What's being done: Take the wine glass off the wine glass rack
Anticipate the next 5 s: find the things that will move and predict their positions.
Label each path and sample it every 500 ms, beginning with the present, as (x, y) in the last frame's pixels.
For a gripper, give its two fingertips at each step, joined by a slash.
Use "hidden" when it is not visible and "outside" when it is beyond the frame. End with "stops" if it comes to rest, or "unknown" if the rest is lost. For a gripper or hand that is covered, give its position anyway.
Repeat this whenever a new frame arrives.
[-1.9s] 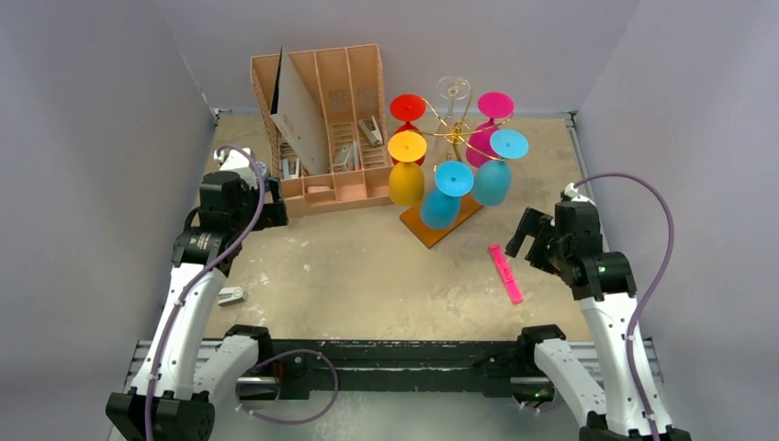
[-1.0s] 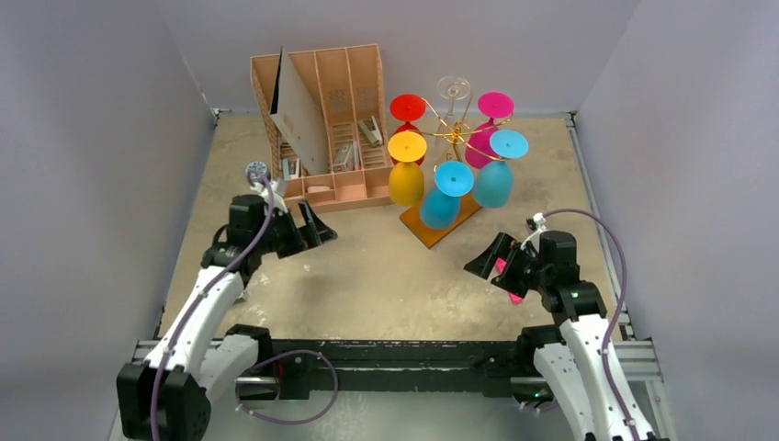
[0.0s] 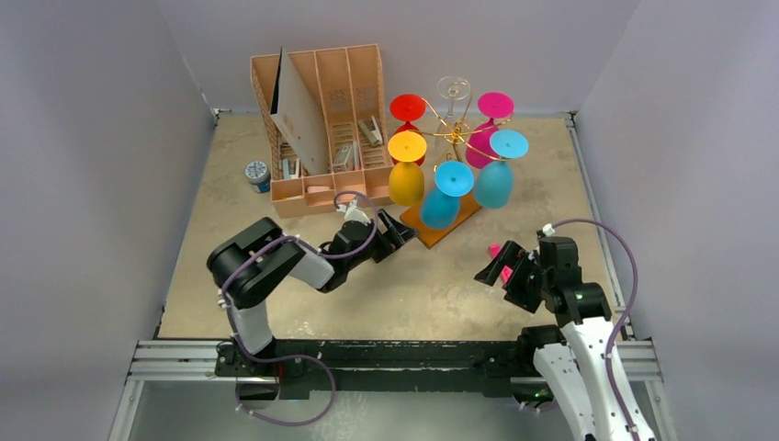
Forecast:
blue wine glass: (446, 197) (448, 196) (480, 178) (476, 182) (476, 181) (478, 180) (476, 181) (475, 181) (477, 180) (488, 179) (483, 175)
yellow wine glass: (407, 169) (408, 168) (433, 160) stops
gold wire rack with wooden base: (447, 189) (448, 188) (465, 171) stops
red wine glass: (408, 132) (409, 130) (426, 124) stops
magenta wine glass: (488, 130) (489, 129) (501, 111) stops
light blue wine glass: (498, 169) (500, 168) (522, 148) stops
clear wine glass: (450, 112) (452, 110) (461, 98) stops
robot's left gripper: (398, 243)/(416, 232) (419, 235)/(433, 222) (442, 225)/(455, 211) (428, 236)/(444, 222) (397, 256)/(418, 246) (338, 203)/(367, 209) (280, 220)/(322, 231) (278, 228)/(319, 240) stops
robot's right gripper: (477, 277)/(504, 295) (484, 279)/(513, 298) (490, 278)/(520, 297) (492, 258)/(521, 276) (505, 231)/(533, 247) (508, 178)/(537, 199) (491, 166)/(510, 179) (492, 159)/(505, 169) (498, 157)/(501, 160) (500, 153)/(500, 153) (495, 148)/(495, 148)

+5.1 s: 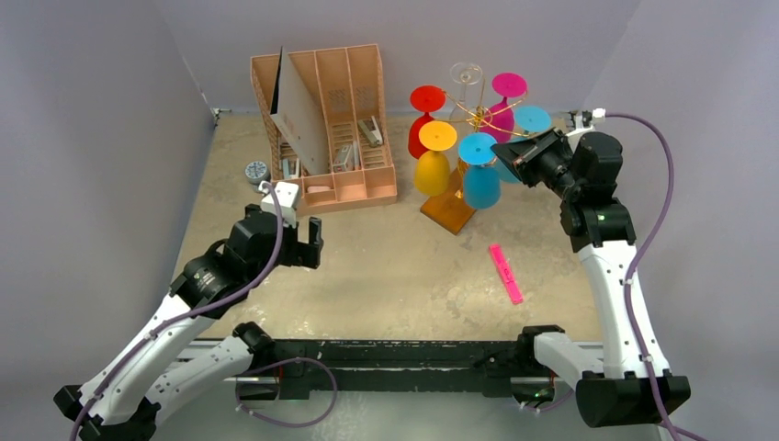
blue wine glass: (480, 173) (480, 169) (488, 170) (499, 179) (508, 200) (492, 231) (472, 240) (443, 255) (421, 256) (412, 243) (407, 238)
robot's left gripper: (280, 231)/(321, 241) (284, 232)/(325, 242) (289, 234)/(328, 245) (292, 234)/(331, 247) (299, 230)/(336, 244) (304, 230)/(340, 244) (348, 228)/(375, 240) (401, 251)/(417, 262) (405, 259)/(408, 263) (406, 263)/(406, 263) (400, 259)/(401, 260)
robot's right gripper: (495, 146)/(495, 146) (498, 143)/(498, 143) (509, 143)/(509, 143) (516, 156)/(516, 156) (527, 178)/(527, 178) (501, 211)/(501, 211) (481, 224)/(481, 224) (445, 245)/(445, 245) (427, 246)/(427, 246) (421, 249)/(425, 247) (416, 268)/(418, 265)

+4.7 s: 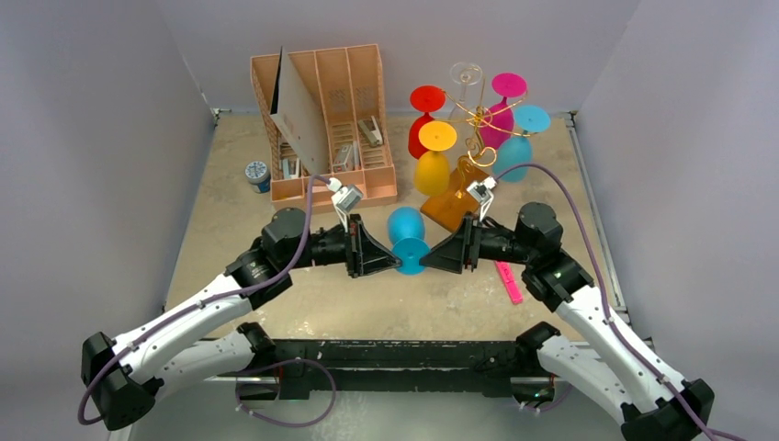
blue wine glass: (408, 238) (406, 239) (404, 240) (396, 247) (374, 271) (362, 276) (363, 271) (361, 275) (360, 277) (359, 275) (345, 264)
robot's left gripper: (401, 260)/(401, 260) (399, 260)/(400, 261) (396, 258)/(398, 261) (357, 244)/(380, 264) (316, 230)/(349, 245) (332, 237)/(353, 259) (345, 251)/(358, 268) (351, 258)/(354, 267) (354, 265)/(355, 266) (353, 267)/(354, 268) (348, 267)/(348, 268)
robot's right gripper: (420, 260)/(423, 255) (412, 269)/(413, 267) (409, 266)/(409, 266) (406, 276)/(406, 276) (398, 309)/(398, 309) (389, 304)/(389, 304) (389, 302)/(389, 302) (389, 304)/(389, 304) (389, 304)/(389, 304) (388, 301)/(388, 301) (391, 302)/(386, 286)

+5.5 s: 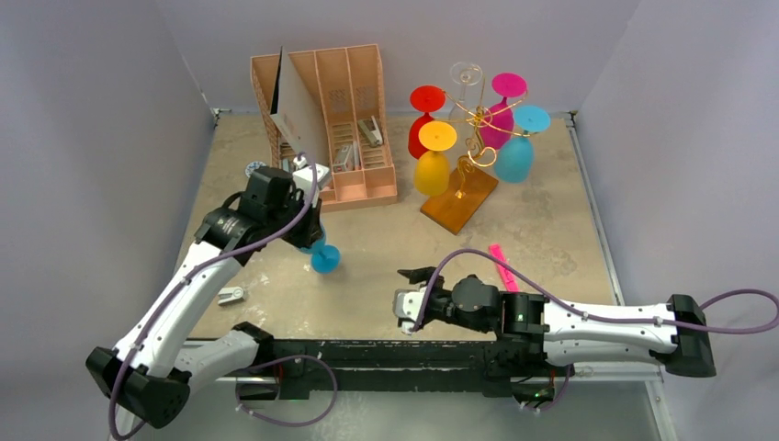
blue wine glass: (315, 244) (301, 222) stops
robot's left gripper: (321, 233)/(323, 234) (312, 215)/(313, 215) (306, 208)/(307, 208) (311, 212)/(312, 212) (304, 215)/(314, 218) (286, 202)/(318, 210) (270, 197)/(306, 204) stops
robot's right gripper: (393, 300)/(397, 272) (411, 276)/(437, 252) (426, 269)/(455, 259) (440, 242)/(468, 239) (441, 206)/(465, 206) (439, 174)/(464, 176) (432, 145)/(459, 150) (437, 136)/(453, 141) (442, 133)/(454, 137) (442, 130)/(453, 134) (447, 127)/(452, 129)

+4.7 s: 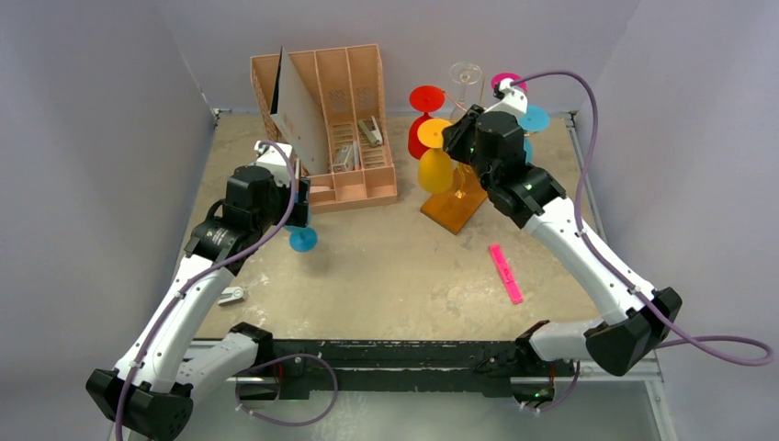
yellow wine glass: (436, 157) (444, 154) (448, 148) (447, 143) (451, 143) (456, 147) (458, 150) (450, 160) (428, 183) (410, 232) (399, 241)
robot's left gripper: (269, 197)/(305, 204) (270, 197)/(306, 204) (272, 199)/(308, 206) (272, 199)/(307, 206) (272, 199)/(307, 206) (271, 199)/(307, 206) (270, 199)/(306, 206) (270, 199)/(306, 206) (303, 203)/(335, 216) (346, 236)/(359, 249) (375, 250)/(386, 257)
robot's right gripper: (446, 130)/(452, 132) (447, 127)/(450, 128) (443, 122)/(443, 122) (445, 116)/(445, 116) (457, 118)/(457, 118) (463, 121)/(463, 121) (466, 126)/(466, 126) (458, 136)/(458, 136) (436, 163)/(436, 163) (417, 225)/(417, 225) (402, 229)/(402, 229)

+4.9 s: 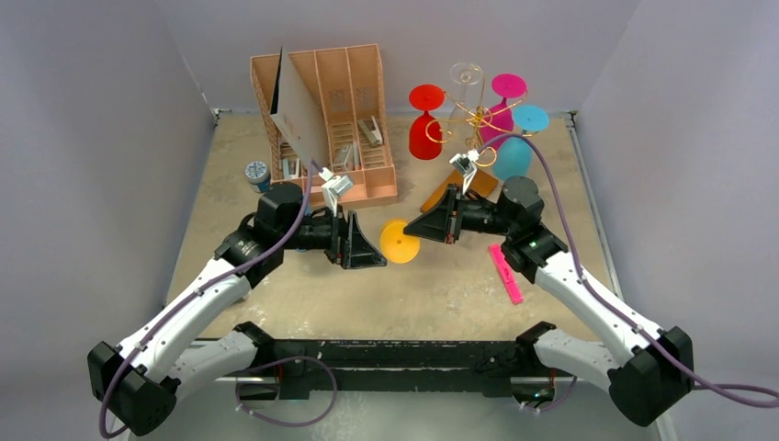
yellow wine glass: (399, 241) (394, 242) (388, 237) (382, 232) (375, 227) (377, 227) (380, 227) (381, 239) (378, 239) (385, 242) (397, 259)
robot's left gripper: (374, 252)/(386, 260) (389, 245)/(389, 246) (380, 243)/(381, 244) (374, 241)/(375, 242) (373, 242)/(374, 242) (372, 242)/(374, 244) (367, 242)/(374, 247) (379, 247)/(379, 247) (377, 246)/(377, 247) (353, 228)/(369, 241) (333, 219)/(359, 231)
robot's right gripper: (404, 228)/(404, 228) (399, 234)/(399, 234) (400, 260)/(401, 247) (382, 258)/(383, 251) (382, 249)/(383, 248) (382, 250)/(382, 250) (386, 253)/(386, 253) (387, 262)/(387, 261) (381, 261)/(380, 260) (388, 269)/(388, 269) (406, 298)/(406, 298)

